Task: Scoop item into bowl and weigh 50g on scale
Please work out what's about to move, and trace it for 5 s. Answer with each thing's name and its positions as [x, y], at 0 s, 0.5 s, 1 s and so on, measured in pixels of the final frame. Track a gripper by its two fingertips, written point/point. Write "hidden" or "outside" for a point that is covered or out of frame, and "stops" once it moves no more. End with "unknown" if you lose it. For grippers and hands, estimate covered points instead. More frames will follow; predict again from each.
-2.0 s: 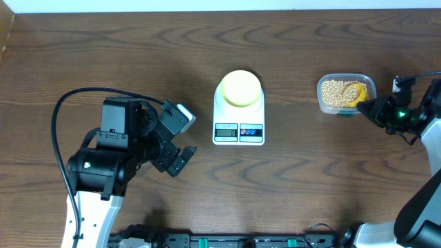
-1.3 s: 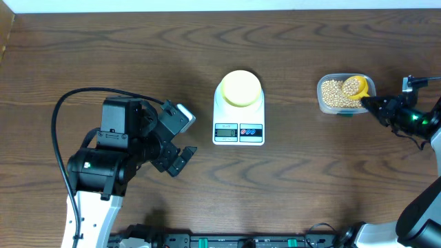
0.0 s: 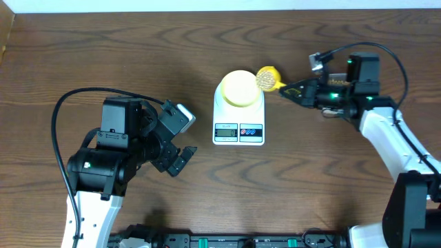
yellow measuring scoop: [271, 81] [251, 85] [244, 87] [247, 85] stops
robot's right gripper: [279, 91]/[279, 91] [259, 95]/[259, 95] [253, 97]/[253, 97] [256, 95]/[256, 95] [257, 95]/[257, 95] [258, 92]/[258, 92] [257, 93]/[257, 93] [256, 93]/[256, 93] stops

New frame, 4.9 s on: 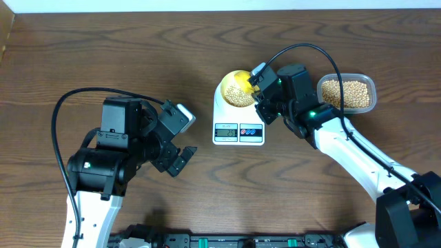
yellow measuring scoop: [246, 83] [251, 81] hidden hidden [364, 88] hidden hidden hidden [349, 89] [352, 92] [355, 96]
robot's right gripper: [254, 95]/[254, 95] [279, 89]/[279, 89] [343, 106]/[343, 106] [347, 105]/[347, 105] [357, 103]/[357, 103] [352, 105]/[352, 105] [351, 105]/[351, 105] [342, 105]/[342, 105] [340, 105]/[340, 105] [344, 108]/[344, 108] [356, 109]/[356, 109]

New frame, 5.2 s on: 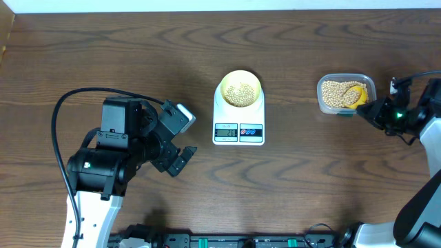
yellow measuring scoop: [356, 98] [355, 99] [355, 100] [350, 93] [317, 77] [272, 76] [256, 77] [251, 78] [245, 80] stops
robot's right gripper: [358, 108]/[358, 108] [359, 109]/[359, 109] [355, 113]/[355, 113] [351, 108]/[351, 108] [327, 88]/[327, 88] [270, 93]/[270, 93] [258, 93]/[258, 93] [257, 93]/[257, 93] [252, 96]/[252, 96] [253, 96]/[253, 96] [256, 94]/[256, 94]

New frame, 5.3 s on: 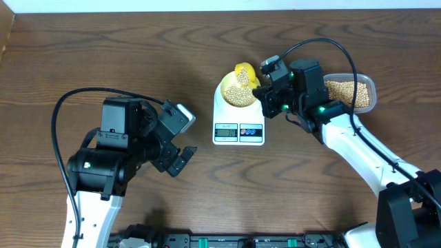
yellow measuring scoop: [247, 76] [245, 77] [245, 78] [245, 78] [245, 79] [245, 80] [244, 81] [244, 81] [251, 81] [286, 83] [320, 86]
robot's right gripper: [254, 91]/[254, 91] [253, 92]/[253, 92] [253, 93]/[253, 93] [253, 94]/[253, 94] [254, 95]/[254, 95] [253, 96]/[253, 96] [254, 96]/[254, 96] [254, 96]/[254, 96] [253, 95]/[253, 95] [311, 71]/[311, 71] [355, 97]/[355, 97]

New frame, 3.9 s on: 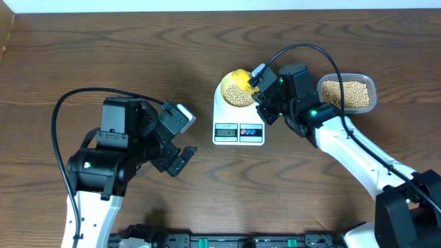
yellow measuring scoop: [244, 81] [279, 83] [313, 85] [348, 87] [345, 89] [337, 86] [319, 74] [278, 72] [251, 75] stops
robot's right gripper: [254, 96]/[254, 96] [288, 71]/[288, 71] [358, 93]/[358, 93] [345, 105]/[345, 105] [336, 104]/[336, 104] [347, 102]/[347, 102] [336, 94]/[336, 94] [281, 85]/[281, 85] [255, 91]/[255, 91] stops

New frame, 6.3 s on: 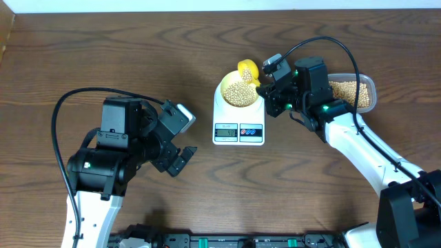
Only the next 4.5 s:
yellow measuring scoop: [249, 74] [249, 74] [250, 73] [252, 73] [250, 80] [259, 74] [255, 69] [251, 70] [251, 76] [252, 80]
robot's right gripper: [258, 89]/[258, 89] [258, 89]/[258, 89] [258, 89]/[258, 89] [259, 89]/[259, 89] [258, 97]/[258, 97] [269, 87]/[269, 87] [267, 83]/[267, 83] [263, 83]/[263, 83] [265, 90]/[265, 90] [258, 95]/[258, 95]

